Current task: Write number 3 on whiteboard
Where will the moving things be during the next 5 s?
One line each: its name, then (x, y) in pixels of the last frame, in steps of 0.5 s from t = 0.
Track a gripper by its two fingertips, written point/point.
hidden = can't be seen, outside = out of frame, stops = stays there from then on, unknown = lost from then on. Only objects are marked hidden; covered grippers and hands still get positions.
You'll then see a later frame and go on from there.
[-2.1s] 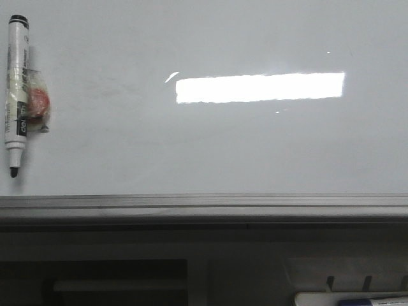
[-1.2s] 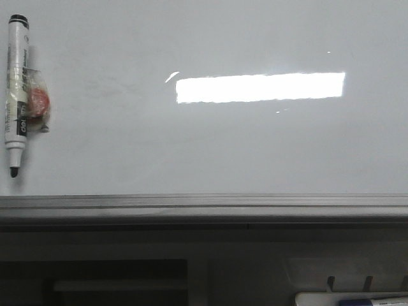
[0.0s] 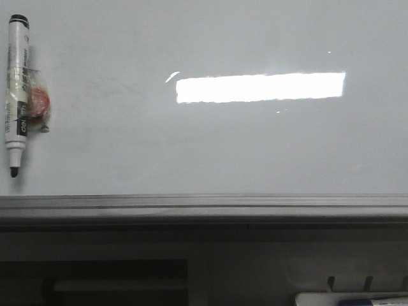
black-and-white marker with taped red magnet: (18, 96) (18, 96) (18, 96) (18, 96) (18, 96) (21, 96) (39, 101) (91, 105) (106, 122) (108, 140) (109, 148)
left gripper: outside outside outside outside (25, 144)/(10, 140) (46, 131)/(26, 130) (49, 148)/(34, 143) (77, 169)/(62, 146) (88, 183)/(73, 151) (93, 195)/(78, 159) (94, 200)/(79, 156)
right gripper: outside outside outside outside outside outside outside outside outside (121, 122)/(136, 117) (114, 126)/(129, 125)

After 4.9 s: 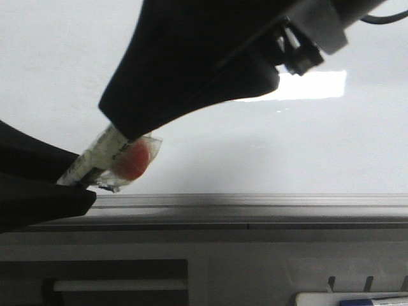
black-and-white marker with taped red magnet: (108, 147) (110, 153) (126, 54) (142, 3) (173, 17) (196, 51) (219, 84) (167, 127) (173, 99) (150, 85) (130, 78)
left gripper: (93, 201)/(79, 163) (98, 193)/(81, 125) (42, 68)/(3, 10) outside outside outside outside outside (24, 89)/(25, 27) (106, 128)/(88, 62) (120, 139)/(105, 82)
right gripper: (115, 124)/(129, 124) (113, 132)/(129, 131) (130, 40)/(145, 41) outside outside outside (249, 75)/(256, 70) (191, 112)/(201, 106) (205, 73)/(213, 68) (177, 57)/(187, 53) (156, 49)/(166, 45)

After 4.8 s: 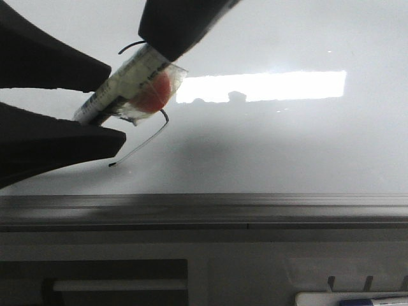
black-and-white marker with taped red magnet: (129, 80) (131, 76) (113, 41) (46, 65) (28, 78) (27, 81) stops
left gripper: (122, 143)/(107, 76) (118, 131)/(102, 91) (102, 99)/(84, 72) (55, 108)/(38, 106) (43, 116)/(27, 120) (45, 112)/(23, 120) (48, 107)/(19, 118) outside outside outside outside

